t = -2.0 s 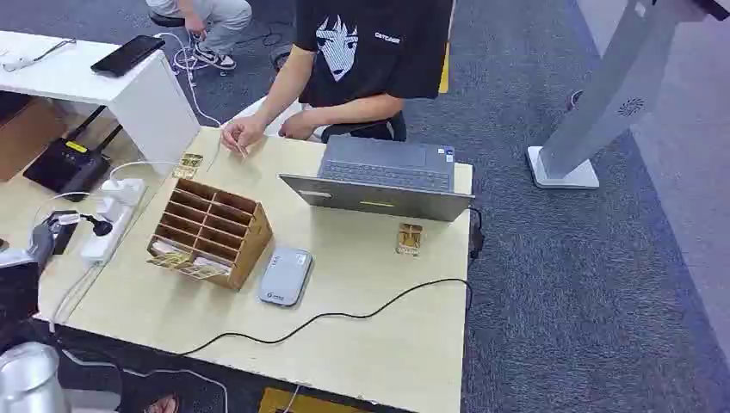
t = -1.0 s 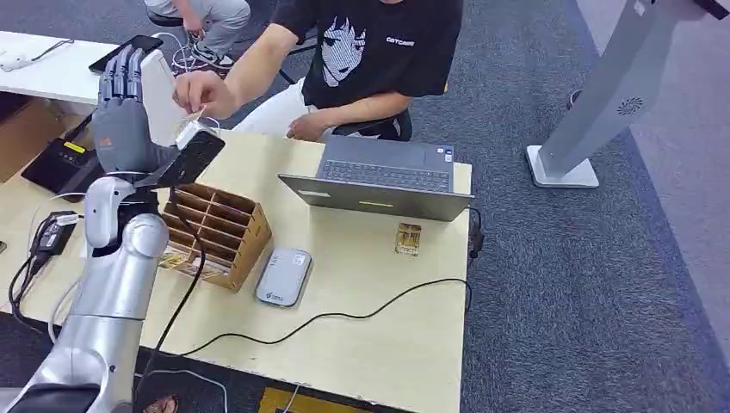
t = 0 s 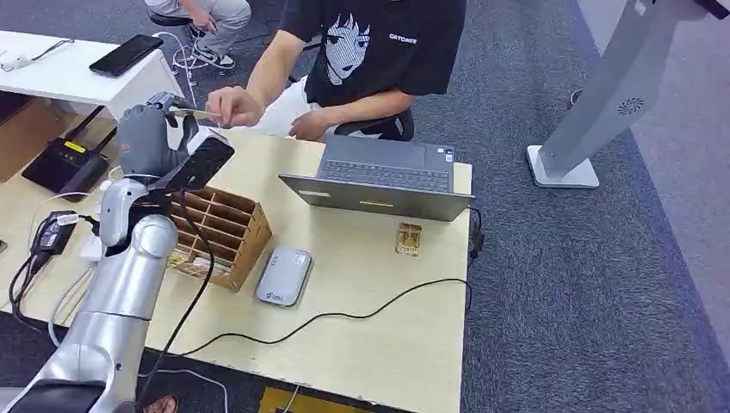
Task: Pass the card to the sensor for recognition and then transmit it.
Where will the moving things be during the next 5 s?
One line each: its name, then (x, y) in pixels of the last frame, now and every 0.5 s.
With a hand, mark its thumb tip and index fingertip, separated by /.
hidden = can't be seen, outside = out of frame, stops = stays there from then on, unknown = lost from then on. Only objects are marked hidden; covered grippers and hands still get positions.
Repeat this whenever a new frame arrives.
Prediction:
gold card: (195, 113) (225, 128) (262, 163) (270, 190) (276, 210) (281, 229) (286, 243) (291, 249) (297, 254) (292, 246) (266, 174)
gray robot hand: (189, 115)/(186, 106) (217, 131)/(219, 122) (253, 165)/(262, 157) (264, 194)/(274, 185) (269, 212)/(278, 204) (273, 230)/(282, 223) (278, 244)/(287, 237) (284, 251)/(293, 243) (290, 258)/(300, 250) (285, 249)/(291, 240) (257, 175)/(265, 167)
human hand on the left: (220, 116)/(225, 121) (269, 159)/(260, 164) (269, 160)/(259, 163) (273, 159)/(264, 162) (284, 158)/(275, 163) (295, 157)/(287, 163) (303, 157)/(296, 164) (308, 159)/(301, 166) (312, 161)/(305, 168) (360, 141)/(356, 154) (398, 135)/(396, 148)
human hand on the right: (295, 123)/(291, 133) (336, 115)/(333, 126) (390, 109)/(389, 120) (427, 107)/(428, 116) (444, 108)/(445, 116) (461, 109)/(462, 117) (447, 96)/(446, 104) (385, 61)/(382, 69) (324, 26)/(317, 34) (304, 25)/(299, 35) (339, 54)/(336, 63)

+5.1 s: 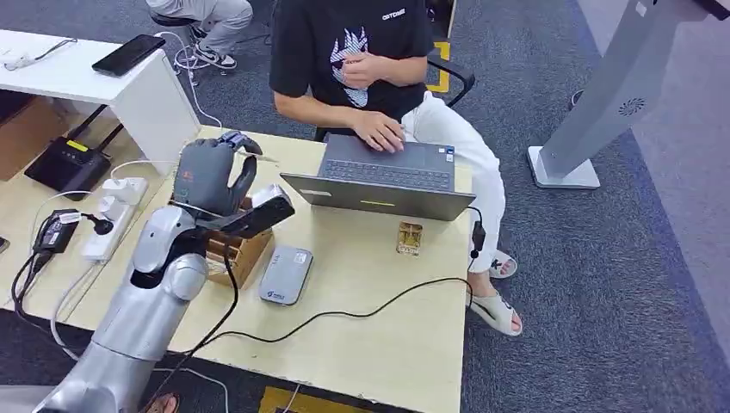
gold card: (260, 157) (221, 96) (229, 89) (237, 82) (248, 115) (260, 175) (261, 175) (262, 175) (264, 175) stops
gray robot hand: (251, 159)/(260, 151) (216, 99)/(224, 90) (220, 105)/(217, 71) (224, 112)/(210, 51) (225, 159)/(216, 86) (222, 235)/(229, 156) (205, 267)/(216, 192) (188, 299)/(204, 229) (184, 310)/(199, 241) (187, 306)/(201, 238) (190, 304)/(201, 236)
human hand on the left: (401, 136)/(400, 148) (227, 95)/(224, 103) (227, 86)/(222, 95) (228, 78)/(221, 87) (238, 107)/(229, 115) (255, 162)/(244, 167) (256, 162)/(246, 168) (257, 162)/(247, 168) (236, 163)/(225, 168) (200, 164)/(187, 168) (201, 176)/(181, 180)
human hand on the right: (346, 58)/(342, 67) (404, 76)/(396, 81) (396, 45)/(388, 47) (389, 14)/(381, 13) (384, 2)/(377, 0) (382, 3)/(375, 0) (381, 4)/(374, 0) (380, 5)/(373, 0) (410, 40)/(407, 39) (461, 98)/(464, 104) (470, 114)/(470, 123)

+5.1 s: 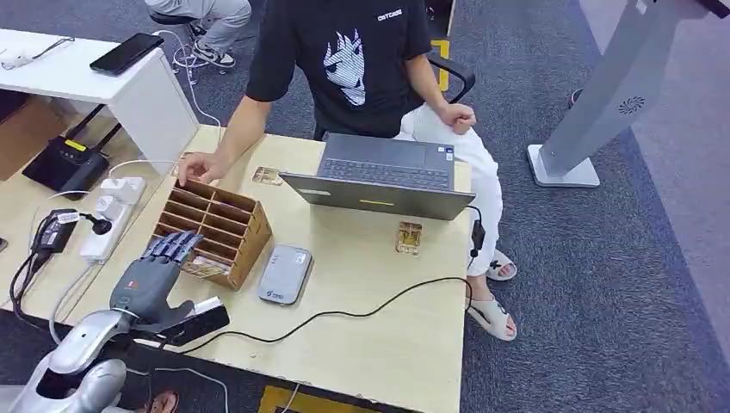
gold card: (205, 270) (202, 275) (199, 277) (198, 277) (198, 277) (181, 215) (146, 125) (159, 97) (261, 153) (268, 171) (269, 169)
gray robot hand: (190, 303)/(201, 236) (190, 295)/(196, 250) (190, 287)/(194, 262) (188, 280)/(194, 269) (187, 277)/(193, 268) (171, 218)/(177, 208) (135, 128)/(142, 119) (121, 90)/(115, 49) (148, 123)/(108, 5) (146, 154)/(98, 66) (82, 257)/(44, 213)
human hand on the left: (203, 179)/(181, 183) (198, 184)/(178, 187) (195, 188)/(175, 190) (195, 189)/(175, 192) (195, 188)/(175, 192) (184, 168)/(170, 177) (148, 115)/(136, 129) (162, 99)/(144, 109) (263, 148)/(263, 157) (281, 168)/(275, 180) (233, 169)/(225, 178)

